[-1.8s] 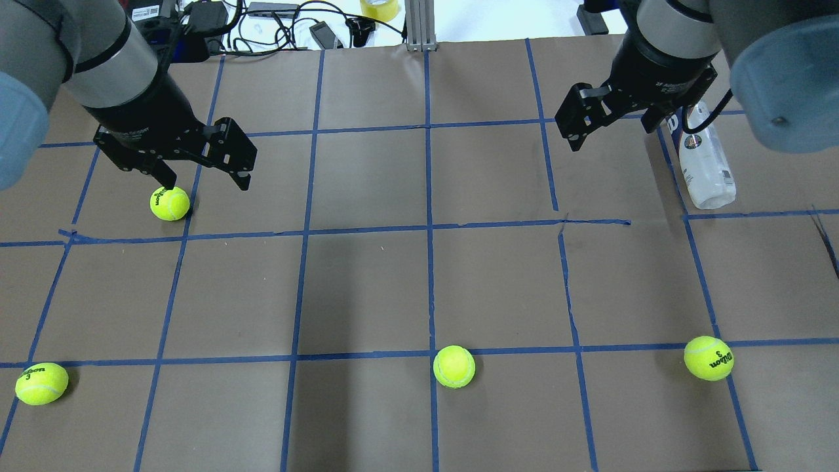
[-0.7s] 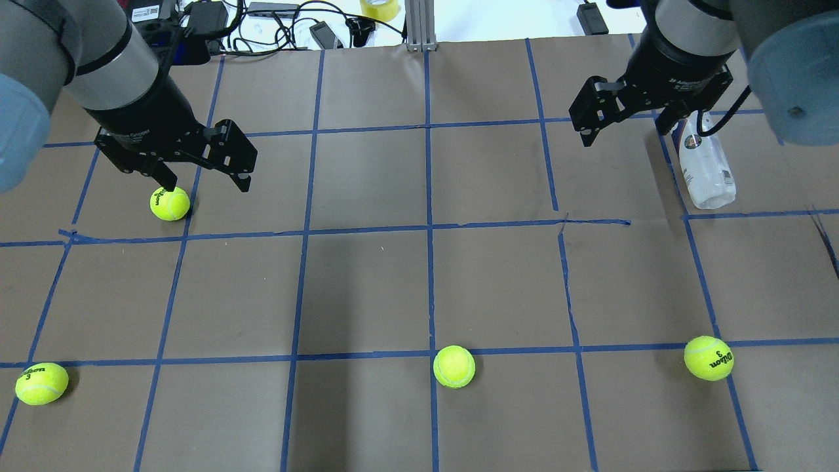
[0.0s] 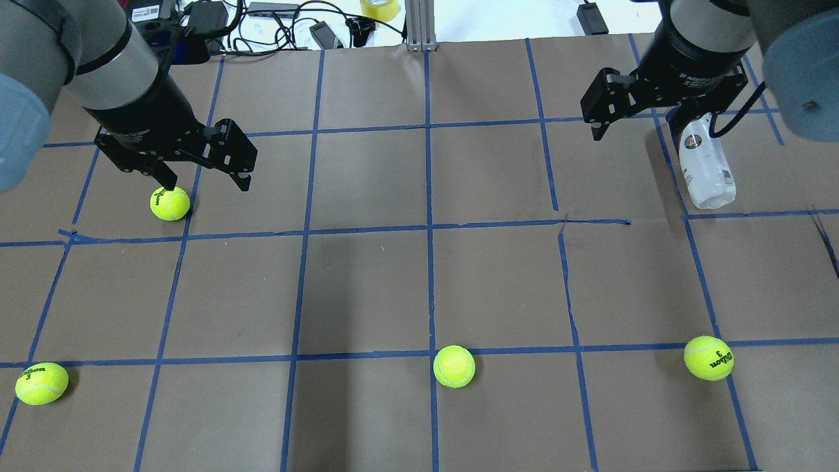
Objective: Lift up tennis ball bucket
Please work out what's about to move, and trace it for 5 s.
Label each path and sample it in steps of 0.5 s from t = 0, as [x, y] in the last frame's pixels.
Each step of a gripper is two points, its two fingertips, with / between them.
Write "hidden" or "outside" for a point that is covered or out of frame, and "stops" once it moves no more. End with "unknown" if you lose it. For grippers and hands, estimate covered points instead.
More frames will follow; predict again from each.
clear tennis ball can with white and blue label: [700, 152] [700, 152] [700, 152] [700, 152] [700, 152] [700, 152] [700, 152] [702, 149] [704, 145] [662, 127] [578, 135]
robot's left gripper: [177, 185]/[245, 185] [177, 185]/[245, 185] [177, 186]/[245, 185] [177, 185]/[245, 185] [178, 186]/[245, 185] [177, 186]/[245, 185] [176, 186]/[243, 186] [170, 187]/[238, 186] [169, 188]/[237, 187] [168, 187]/[236, 187] [151, 184]/[218, 181]
robot's right gripper: [598, 133]/[669, 129] [629, 97]/[698, 95] [689, 65]/[747, 67] [707, 88]/[755, 87] [687, 94]/[731, 94] [668, 102]/[711, 101] [664, 113]/[705, 111] [665, 118]/[703, 116] [668, 108]/[703, 106] [622, 86]/[657, 81] [521, 109]/[552, 93]

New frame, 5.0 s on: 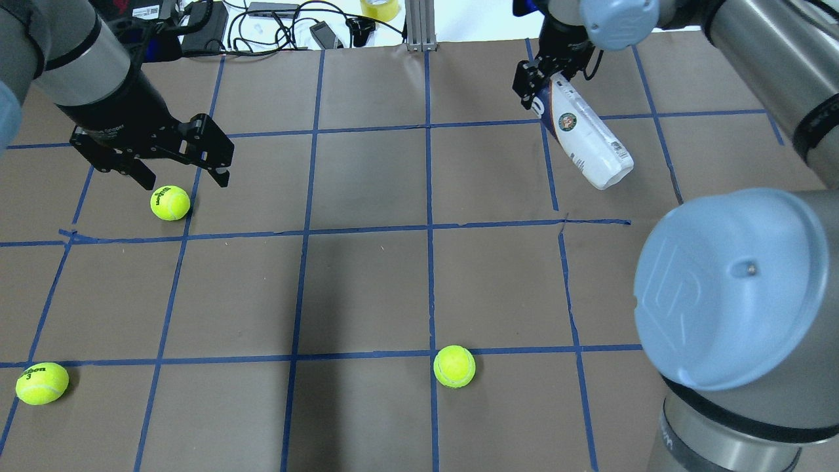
clear tennis ball can with white and blue label: [583, 132] [517, 161] [464, 176] [413, 188] [404, 199] [397, 207] [392, 213] stops
robot's left gripper: [155, 185]/[222, 182] [67, 180]/[133, 178] [4, 192]/[69, 186] [2, 196]/[67, 189] [2, 197]/[67, 191] [3, 198]/[67, 191] [5, 199]/[69, 192] [5, 199]/[69, 192] [10, 198]/[74, 191] [60, 191]/[114, 179] [149, 189]/[190, 172]
robot's right gripper: [528, 105]/[559, 90] [456, 148]/[481, 125] [395, 182]/[403, 149] [364, 219]/[358, 184] [357, 230]/[351, 196] [353, 233]/[348, 199] [348, 239]/[344, 203] [345, 237]/[341, 194] [365, 190]/[370, 142] [446, 129]/[475, 79] [555, 93]/[608, 59]

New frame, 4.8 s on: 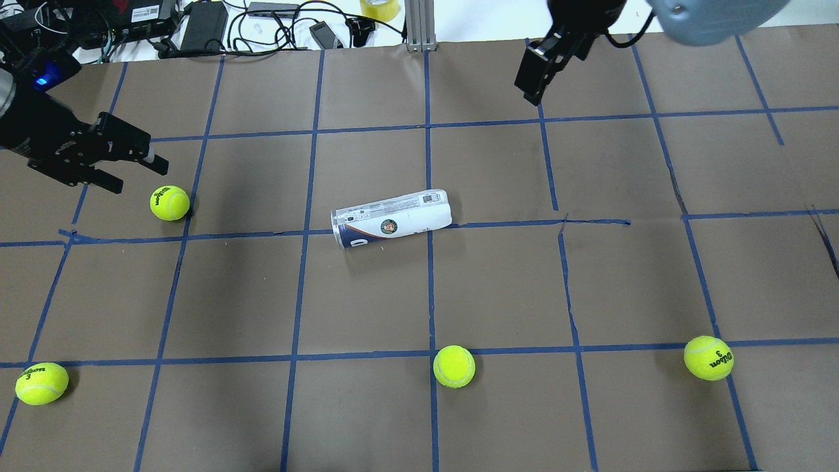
clear tennis ball can with white and blue label: [392, 218] [392, 218] [392, 218] [392, 218] [392, 218] [392, 218] [393, 218] [392, 212] [390, 197] [373, 181] [350, 165]
robot's left gripper: [121, 188]/[164, 171] [206, 195]/[241, 176] [270, 220]/[299, 201] [309, 228]/[337, 211] [323, 234]/[349, 219] [332, 233]/[357, 217] [345, 233]/[369, 220] [354, 231]/[369, 222] [359, 200]/[363, 197] [371, 140]/[373, 138] [366, 103]/[368, 101]
robot's right gripper: [529, 100]/[573, 59] [566, 87]/[633, 72] [583, 99]/[657, 97] [593, 108]/[667, 106] stops

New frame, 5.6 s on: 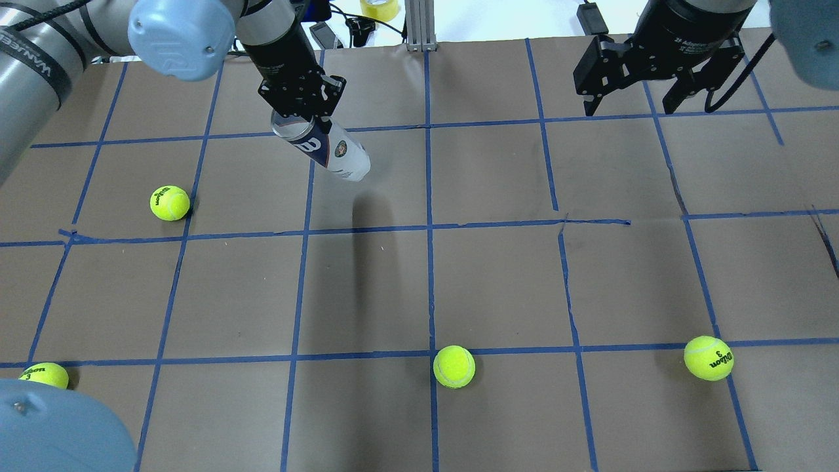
clear tennis ball can with white and blue label: [321, 144] [320, 147] [320, 149] [332, 146] [337, 150] [341, 145] stops
robot's left gripper: [323, 129]/[326, 129] [303, 142]/[306, 144] [316, 141]/[318, 142] [327, 139]/[329, 141] [334, 143]/[336, 145] [334, 137]/[346, 150] [331, 112]/[357, 139] [305, 79]/[359, 101] [222, 74]/[291, 76] [158, 111]/[227, 106] [147, 147]/[215, 141]

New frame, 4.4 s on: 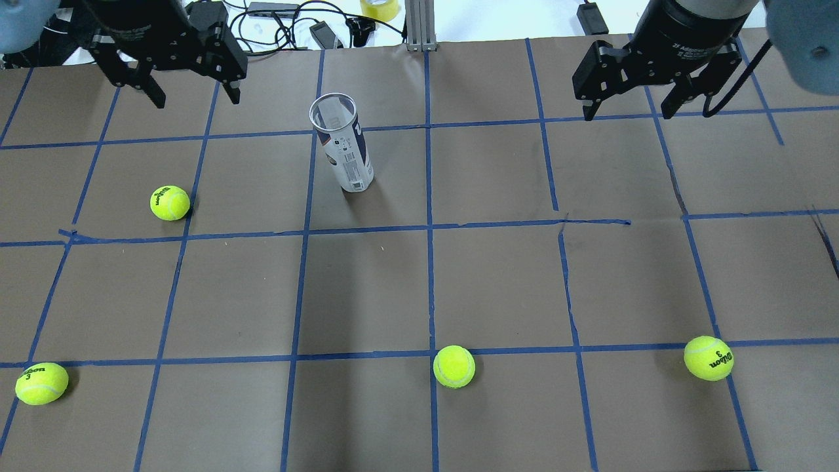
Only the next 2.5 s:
robot's left gripper: [167, 103]/[236, 99] [147, 142]/[215, 135] [138, 155]/[204, 145] [136, 158]/[201, 145] [151, 166]/[218, 157] [154, 166]/[222, 160]

